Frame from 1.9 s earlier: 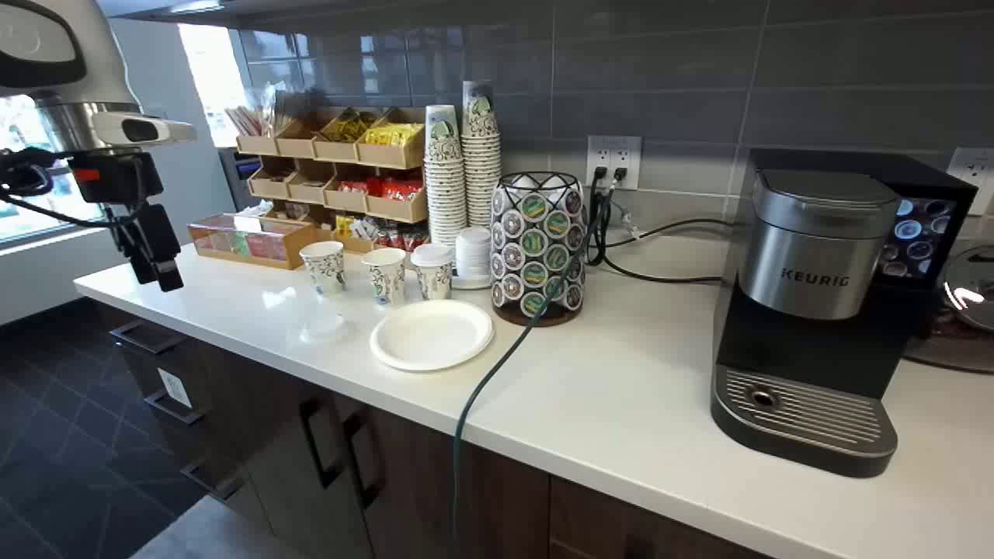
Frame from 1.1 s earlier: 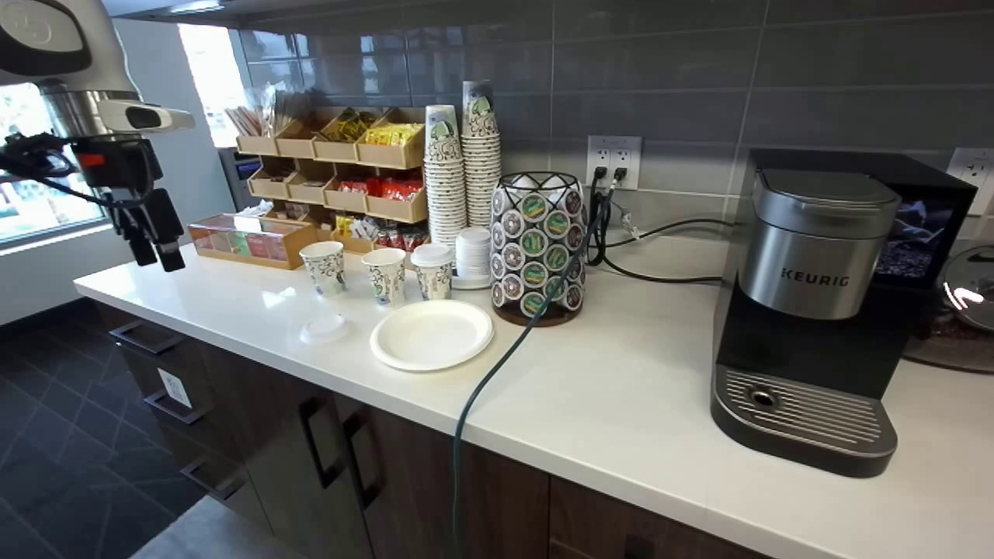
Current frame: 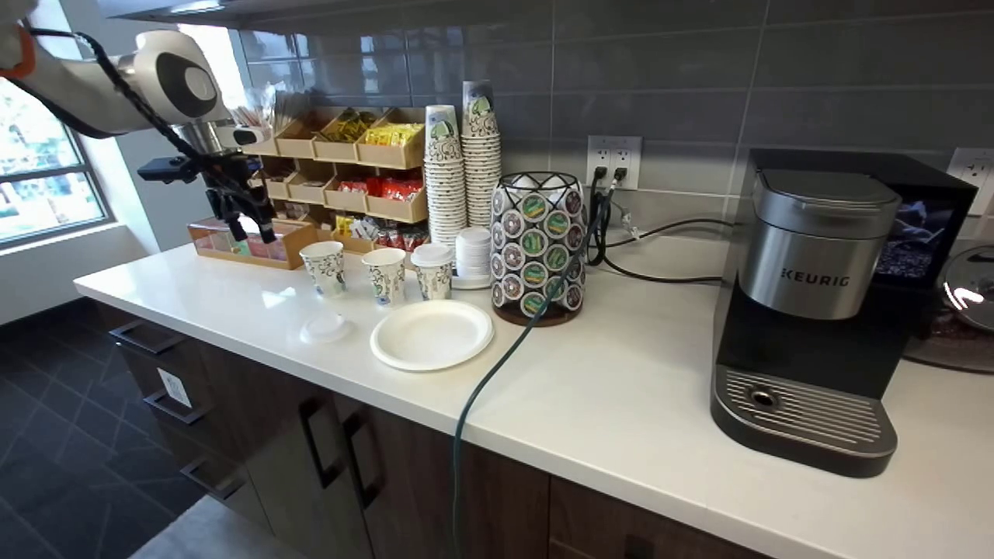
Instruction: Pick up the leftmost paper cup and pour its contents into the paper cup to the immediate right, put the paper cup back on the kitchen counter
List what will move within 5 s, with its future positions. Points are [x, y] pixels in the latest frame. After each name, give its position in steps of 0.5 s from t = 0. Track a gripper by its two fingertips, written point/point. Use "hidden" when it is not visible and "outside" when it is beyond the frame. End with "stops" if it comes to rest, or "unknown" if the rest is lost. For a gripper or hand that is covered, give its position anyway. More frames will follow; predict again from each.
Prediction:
patterned paper cup: [325, 269] [325, 269] [325, 269] [325, 269] [325, 269] [324, 269] [322, 269] [326, 258] [331, 242] [330, 241] [339, 236]
gripper: [268, 243]/[242, 241] [294, 245]/[269, 243] [299, 245]/[274, 243] [309, 240]/[284, 237] [319, 245]/[292, 242] [311, 251]/[298, 249] [310, 252]/[309, 251] [319, 239]/[318, 239] [326, 215]/[325, 214] stops

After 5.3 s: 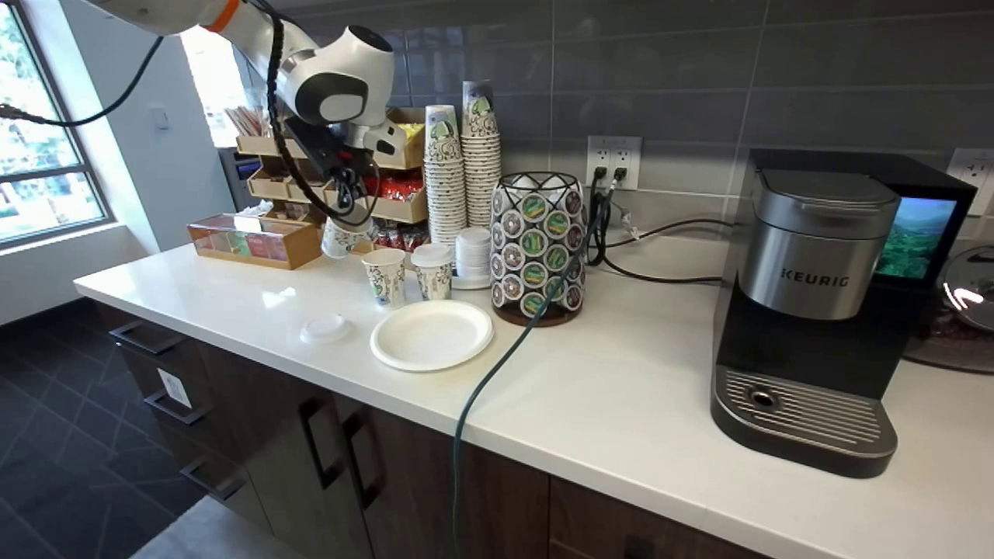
patterned paper cup: [343, 233] [343, 219] [344, 205] [347, 194] [351, 193] [351, 194] [357, 194] [346, 197] [335, 201] [325, 206] [322, 217]
gripper: [343, 208]/[342, 207] [349, 197]/[349, 196] [352, 187]/[352, 185] [360, 177]/[360, 176] [367, 176]/[367, 174] [371, 182]/[371, 181] [376, 183]/[376, 182] [371, 183]/[372, 181] [366, 184]/[366, 182] [341, 186]/[341, 184] [329, 193]/[328, 191]

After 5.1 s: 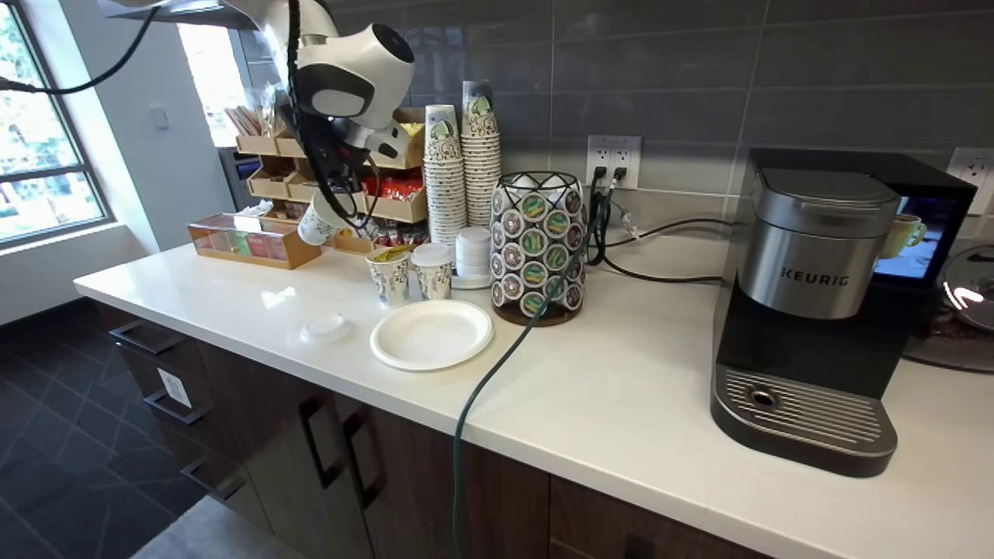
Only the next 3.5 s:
patterned paper cup: [321, 219] [321, 238] [337, 252] [346, 262] [337, 272] stops
gripper: [327, 195]/[326, 194] [313, 215]/[311, 214] [328, 233]/[327, 233] [329, 243]/[328, 243] [321, 247]/[316, 248] [333, 235]/[308, 235] [337, 219]/[303, 209] [328, 211]/[291, 198]

